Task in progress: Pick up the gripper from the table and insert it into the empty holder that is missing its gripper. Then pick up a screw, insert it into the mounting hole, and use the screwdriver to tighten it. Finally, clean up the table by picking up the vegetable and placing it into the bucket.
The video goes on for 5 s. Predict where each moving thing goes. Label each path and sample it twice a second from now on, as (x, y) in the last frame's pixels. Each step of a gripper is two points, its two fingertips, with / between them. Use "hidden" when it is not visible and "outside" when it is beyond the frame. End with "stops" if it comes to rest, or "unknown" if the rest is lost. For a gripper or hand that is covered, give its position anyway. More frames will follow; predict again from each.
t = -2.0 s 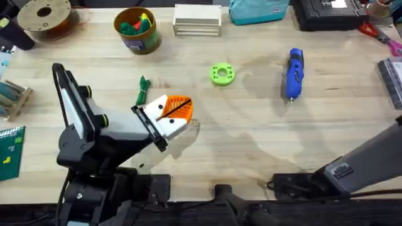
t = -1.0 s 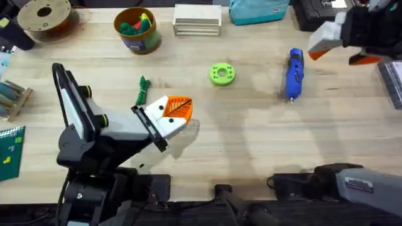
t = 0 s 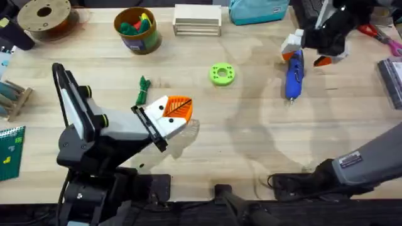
blue electric screwdriver: (295, 74) (295, 74) (295, 74) (299, 71) (303, 67) (277, 51) (236, 30) (216, 32) (195, 36) (161, 38) (137, 46)
right gripper: (285, 61)/(314, 65) (284, 64)/(311, 68) (282, 69)/(307, 72) (288, 64)/(310, 66) (294, 58)/(313, 61) (266, 34)/(278, 33) (220, 4)/(224, 0) (197, 10)/(201, 3) (176, 19)/(180, 6) (145, 30)/(150, 9) (122, 53)/(128, 20)

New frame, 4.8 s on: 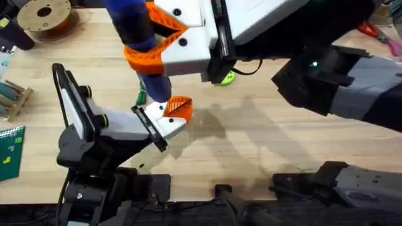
blue electric screwdriver: (139, 45) (133, 47) (130, 48) (132, 48) (132, 49) (130, 46) (129, 45) (131, 47) (133, 48) (133, 49) (137, 45)
right gripper: (124, 51)/(131, 19) (116, 55)/(122, 22) (112, 56)/(118, 24) (112, 55)/(119, 23) (113, 56)/(119, 25) (110, 52)/(116, 21) (109, 50)/(116, 19) (111, 51)/(118, 20) (113, 52)/(119, 21) (114, 53)/(120, 23) (117, 49)/(124, 21)

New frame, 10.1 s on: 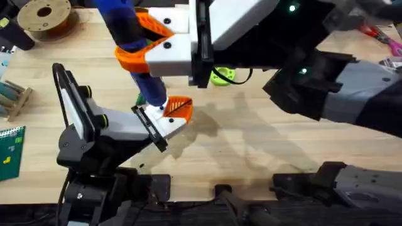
blue electric screwdriver: (135, 47) (136, 46) (136, 46) (136, 46) (136, 45) (132, 39) (192, 26) (271, 53) (290, 52) (287, 63) (285, 63)
right gripper: (115, 51)/(122, 23) (116, 50)/(122, 23) (116, 50)/(122, 23) (116, 48)/(122, 23) (115, 47)/(122, 21) (112, 40)/(120, 11) (175, 22)/(182, 9) (258, 46)/(271, 40) (274, 53)/(289, 32) (272, 68)/(282, 50) (264, 73)/(279, 44)

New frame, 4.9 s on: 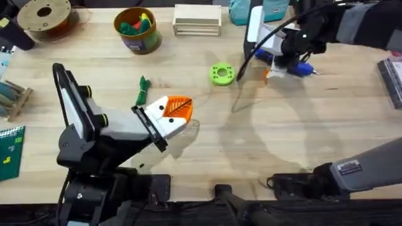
green toy vegetable: (143, 91) (143, 91) (143, 91) (143, 91) (143, 91) (143, 91) (143, 91) (143, 91) (140, 71) (135, 46) (131, 22)
left gripper: (190, 99)/(192, 101) (187, 95)/(197, 106) (174, 89)/(194, 102) (162, 82)/(191, 98) (149, 82)/(181, 96) (136, 84)/(169, 94) (130, 90)/(162, 99) (136, 90)/(151, 93) (135, 70)/(145, 73) (131, 47)/(141, 50) (128, 23)/(138, 26)
right gripper: (266, 77)/(280, 46) (258, 61)/(275, 32) (267, 46)/(282, 24) (275, 31)/(289, 17) (277, 33)/(290, 19) (276, 39)/(288, 23) stops

